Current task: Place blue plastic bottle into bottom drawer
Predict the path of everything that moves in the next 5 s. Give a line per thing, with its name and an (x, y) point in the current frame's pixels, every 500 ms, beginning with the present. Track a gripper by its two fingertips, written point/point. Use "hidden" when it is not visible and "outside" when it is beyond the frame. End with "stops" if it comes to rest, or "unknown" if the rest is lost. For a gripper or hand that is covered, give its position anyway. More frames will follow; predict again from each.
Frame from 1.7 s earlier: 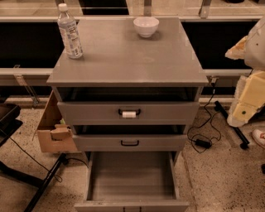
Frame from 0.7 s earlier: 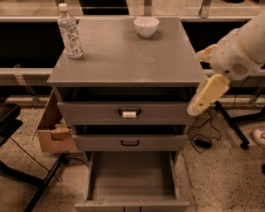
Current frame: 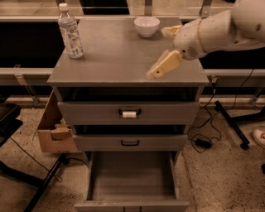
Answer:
robot gripper with yellow fingers: (148, 76)/(162, 31) (142, 71)/(158, 28) (139, 70)/(155, 29) (118, 65)/(137, 30) (102, 60)/(123, 30) (90, 52)/(113, 25) (79, 49)/(102, 24) (67, 49)/(92, 25) (61, 48)/(87, 25) (61, 44)/(78, 30) (61, 42)/(73, 32)

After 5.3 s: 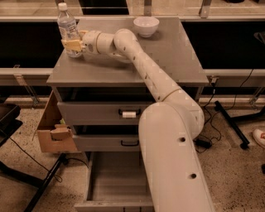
clear plastic water bottle: (69, 33) (69, 33) (73, 27) (82, 17) (96, 1) (97, 16) (93, 58) (92, 102) (94, 109) (96, 116) (108, 116)
robot gripper with yellow fingers: (62, 41)/(72, 32) (62, 41)/(72, 32) (66, 36)/(77, 27) (74, 24)/(86, 17) (86, 0)/(101, 0) (82, 21)/(99, 14) (81, 73)/(101, 60) (84, 115)/(100, 100) (86, 120)/(101, 106) (88, 126)/(103, 113) (100, 125)/(114, 112)

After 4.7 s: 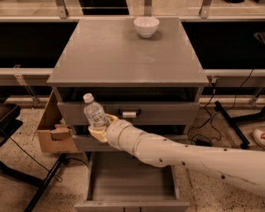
clear plastic water bottle: (97, 118) (114, 114) (121, 113) (121, 116) (109, 132) (109, 145) (119, 153) (128, 157) (124, 161) (121, 165) (116, 168)
robot gripper with yellow fingers: (89, 128)/(104, 115) (106, 123)/(120, 110) (113, 122)/(127, 109) (113, 125)/(127, 111) (101, 142)/(116, 125) (102, 155)/(114, 137) (113, 163)/(124, 145) (122, 167)/(133, 151) (119, 172)/(129, 155) (116, 176)/(125, 159) (112, 178)/(121, 162)

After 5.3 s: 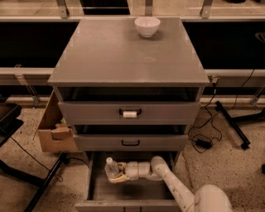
clear plastic water bottle: (113, 170) (112, 172) (111, 174) (111, 175) stops
robot gripper with yellow fingers: (109, 180)/(117, 164) (108, 181)/(116, 165) (108, 183)/(115, 167) (108, 184)/(115, 169) (108, 184)/(115, 169) (108, 186)/(114, 167) (111, 193)/(113, 162) (112, 193)/(115, 162) (117, 192)/(121, 162) (125, 189)/(132, 159) (142, 180)/(153, 152)

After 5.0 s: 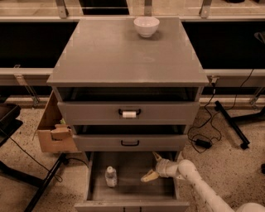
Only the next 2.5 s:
robot gripper with yellow fingers: (142, 180)/(153, 152) (143, 182)/(155, 154) (153, 189)/(164, 159) (167, 198)/(176, 165) (183, 198)/(194, 162) (200, 194)/(215, 155)

